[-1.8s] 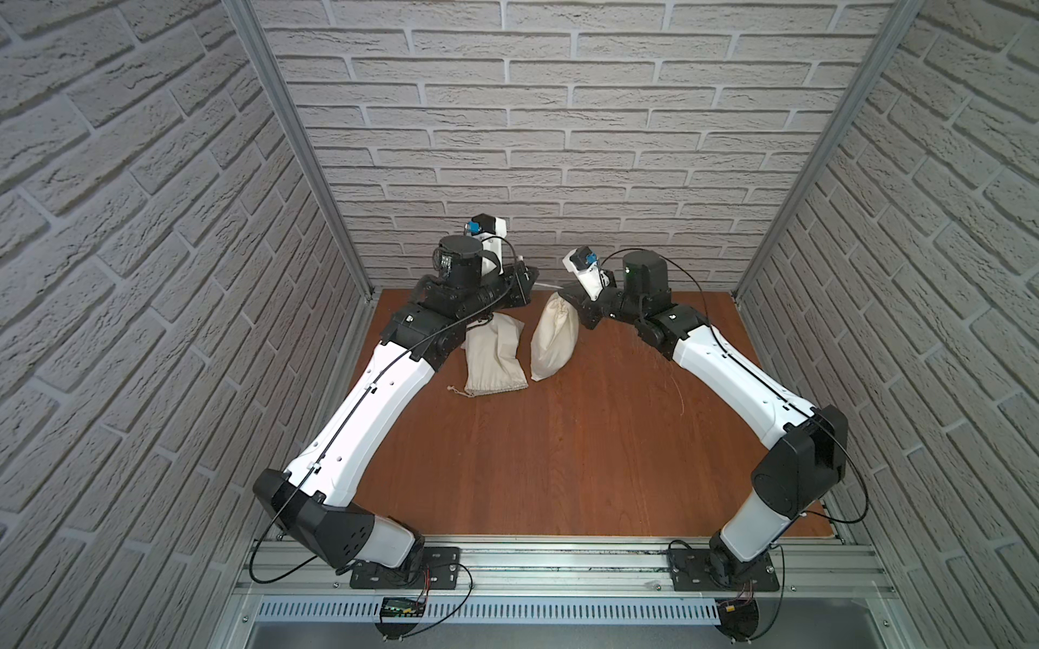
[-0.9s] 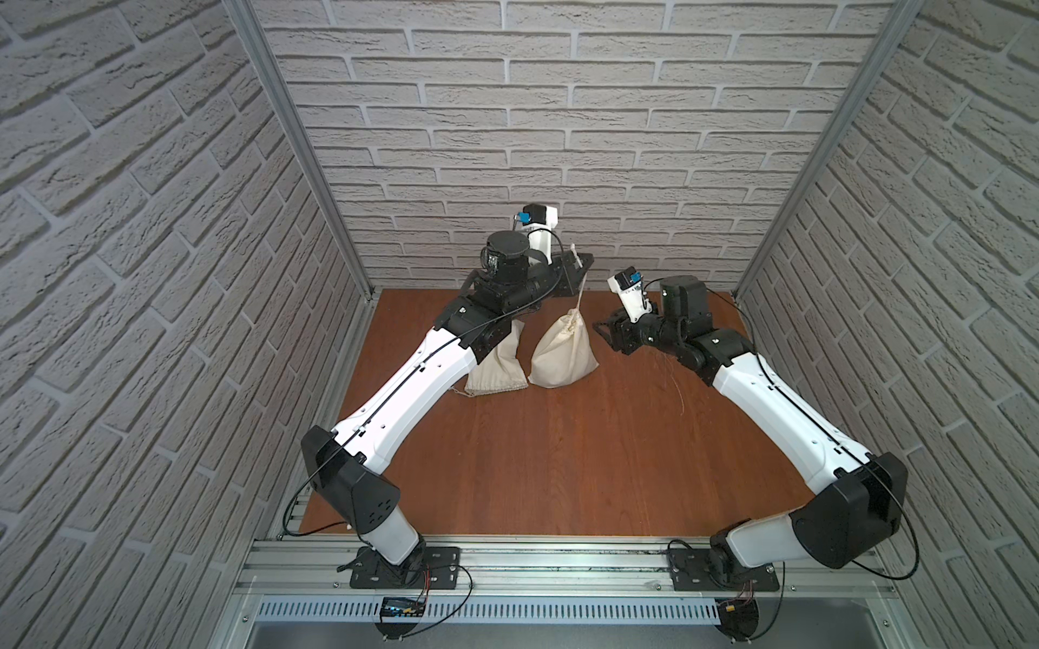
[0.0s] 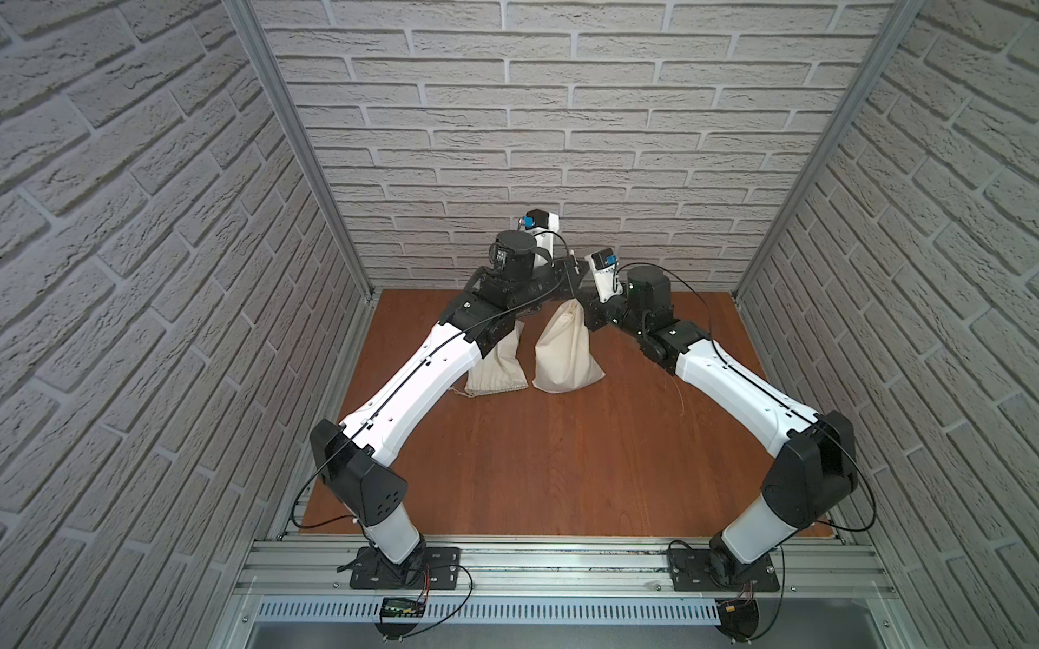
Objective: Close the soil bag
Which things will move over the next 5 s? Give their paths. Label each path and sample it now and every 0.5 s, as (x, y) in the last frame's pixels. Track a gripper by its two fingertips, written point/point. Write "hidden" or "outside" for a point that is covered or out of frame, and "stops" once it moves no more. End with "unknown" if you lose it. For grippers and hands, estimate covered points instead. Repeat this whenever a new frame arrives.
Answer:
left gripper: (584, 263)/(583, 269) (539, 258)/(537, 266) (542, 264)/(541, 272) (556, 264)/(553, 272) (575, 260)/(572, 268) (597, 247)/(596, 255) (602, 248)/(601, 256) (584, 269)/(583, 276) (534, 271)/(531, 278) (502, 270)/(499, 277) (545, 258)/(542, 265)
right gripper: (580, 294)/(578, 300) (567, 284)/(565, 290) (571, 296)/(570, 302) (579, 306)/(577, 313) (590, 317)/(587, 324) (586, 323)/(583, 331) (591, 295)/(589, 303) (591, 302)/(589, 308) (581, 297)/(579, 304) stops

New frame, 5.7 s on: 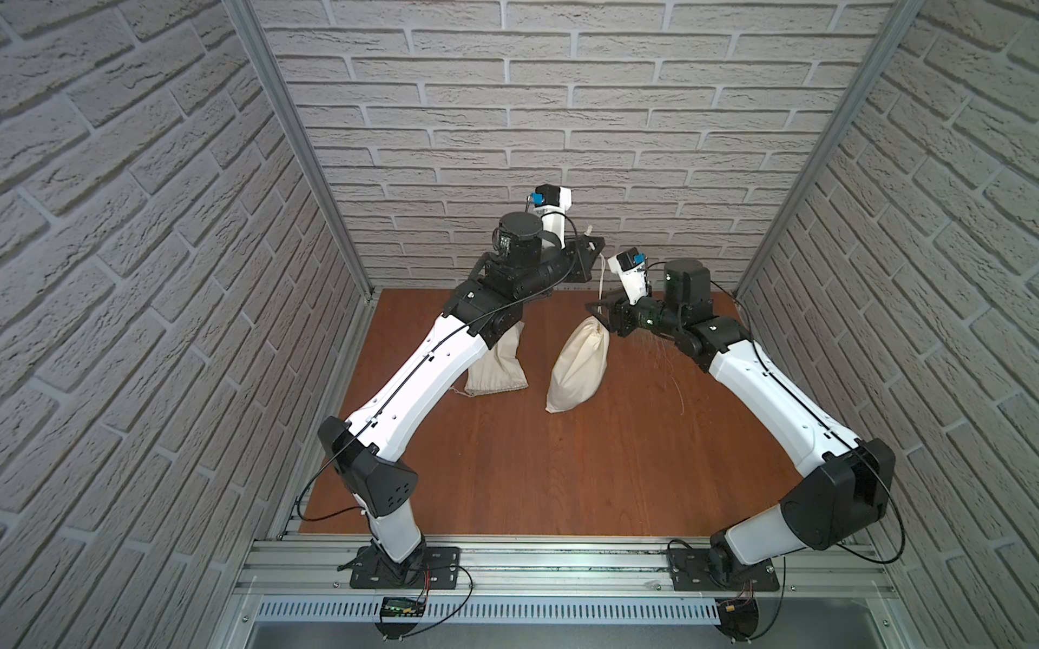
cream drawstring soil bag: (578, 365) (583, 359) (578, 355) (602, 321) (633, 394) (641, 398) stops
left gripper: (604, 242)/(602, 248) (597, 248)/(594, 256) (555, 264)/(552, 271) (536, 266)/(534, 273) (599, 365)/(597, 372) (485, 367)/(482, 378) (482, 383)/(478, 392) (502, 377)/(499, 385) (513, 376)/(511, 384) (515, 381)/(515, 387) (517, 387)/(519, 392)
right gripper: (591, 303)/(589, 312) (607, 299)/(606, 305) (596, 292)/(594, 299) (610, 277)/(609, 284) (677, 385)/(675, 394) (706, 383)/(705, 393) (614, 383)/(618, 399) (547, 402)/(560, 419) (530, 402)/(543, 416) (529, 390)/(536, 400) (529, 383)/(532, 391)

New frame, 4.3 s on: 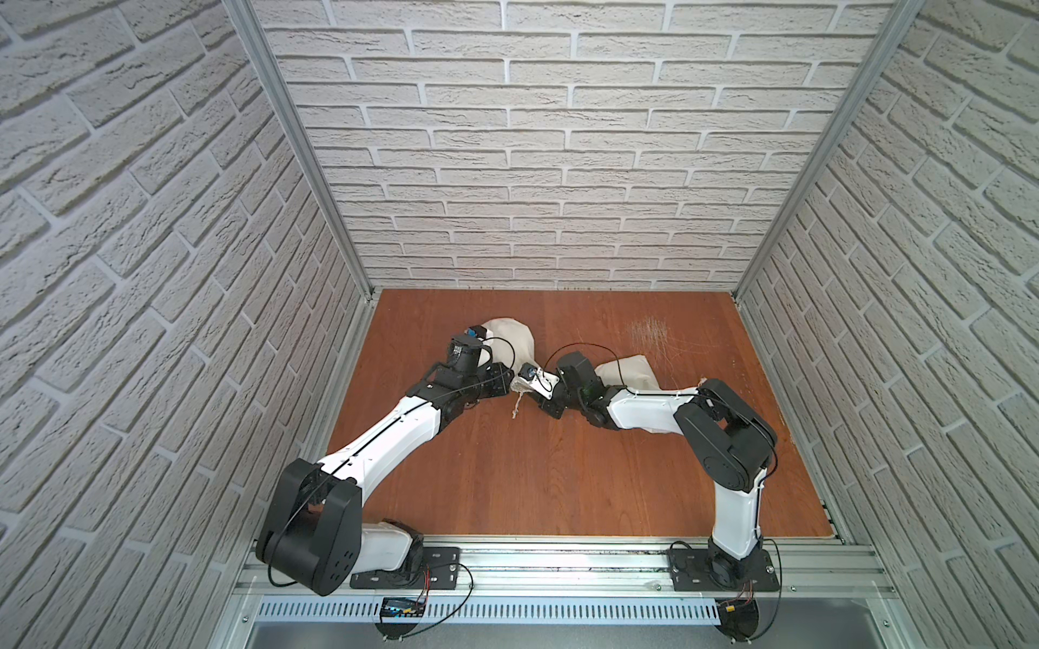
cream drawstring soil bag: (508, 349) (506, 348) (504, 348) (504, 347) (509, 345) (519, 348) (515, 367) (516, 360) (521, 357) (529, 358) (537, 359)
left gripper: (515, 378)/(513, 385) (516, 384)/(517, 390) (518, 391)/(522, 395) (519, 391)/(524, 394) (520, 373)/(525, 377) (526, 329)/(527, 334) (534, 328)/(534, 334) (519, 312)/(519, 317) (513, 295)/(513, 300) (514, 278)/(514, 283) (515, 261)/(515, 266)
right gripper: (529, 393)/(537, 404) (529, 386)/(534, 395) (529, 379)/(530, 385) (532, 372)/(531, 376) (546, 363)/(546, 368) (553, 354)/(556, 361) (534, 347)/(534, 355) (534, 325)/(533, 332) (534, 316)/(532, 323) stops

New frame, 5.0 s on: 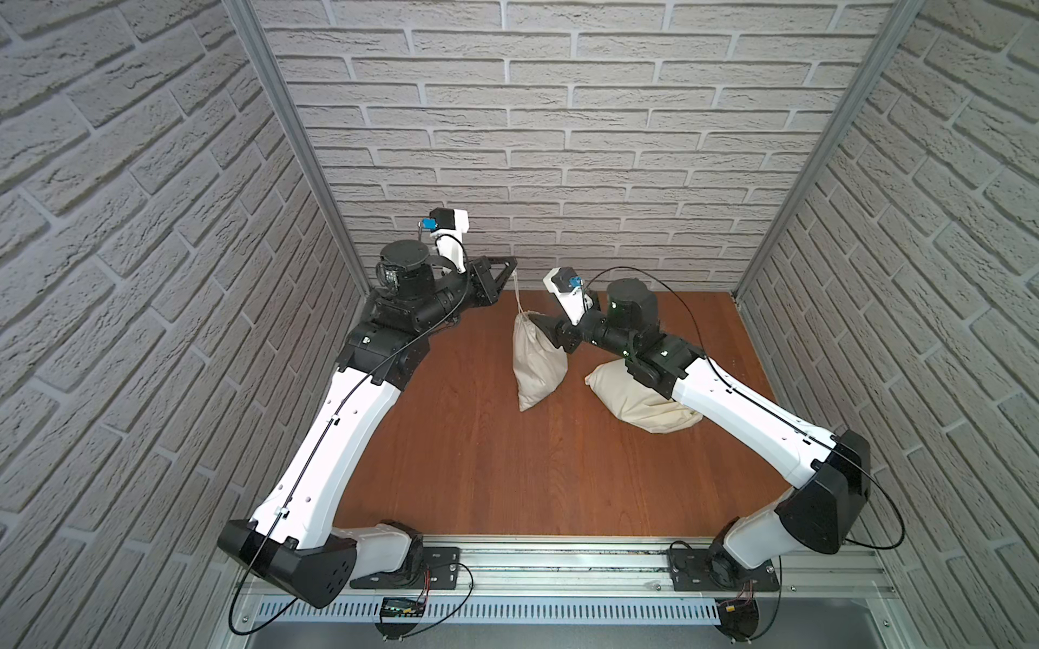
cream drawstring soil bag: (537, 359) (541, 359) (545, 356) (549, 355) (554, 358) (558, 362) (566, 360) (567, 360) (568, 359) (547, 372) (521, 383)
left gripper: (515, 261)/(515, 266) (517, 260)/(517, 265) (496, 268)/(495, 273) (494, 287)/(493, 292) (533, 318)/(531, 325) (571, 349)/(570, 359) (582, 371)/(579, 381) (521, 384)/(516, 394) (558, 381)/(552, 391) (534, 388)/(528, 396) (490, 381)/(484, 389)
right gripper: (534, 316)/(531, 323) (525, 302)/(521, 308) (535, 293)/(532, 299) (550, 293)/(548, 299) (565, 302)/(563, 309) (580, 312)/(578, 318) (613, 329)/(615, 340) (608, 352)/(612, 363) (604, 354)/(606, 366) (593, 359)/(594, 368) (576, 375)/(583, 386)

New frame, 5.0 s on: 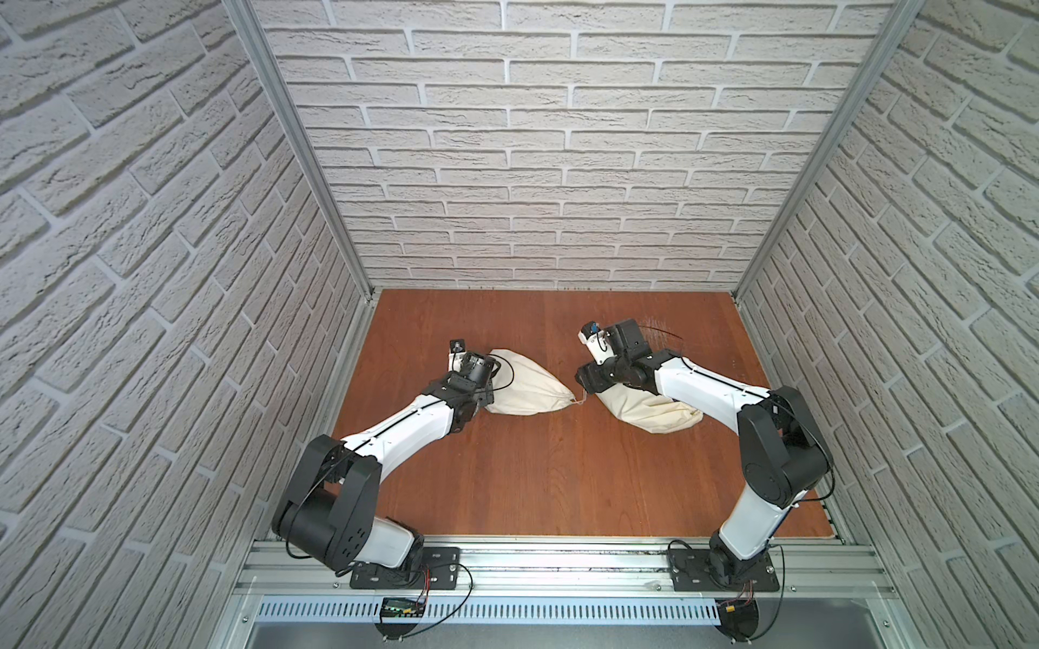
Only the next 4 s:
left gripper: (490, 381)/(484, 389) (512, 392)/(505, 399) (530, 403)/(528, 408) (549, 409)/(554, 414) (567, 400)/(572, 406) (577, 390)/(582, 396) (579, 393)/(585, 398) (544, 392)/(552, 400) (416, 363)/(430, 385)
right gripper: (576, 375)/(583, 386) (575, 394)/(579, 404) (577, 396)/(578, 404) (582, 379)/(582, 385) (583, 376)/(583, 383) (590, 374)/(590, 381) (610, 376)/(612, 387) (640, 382)/(643, 398) (675, 389)/(670, 406)

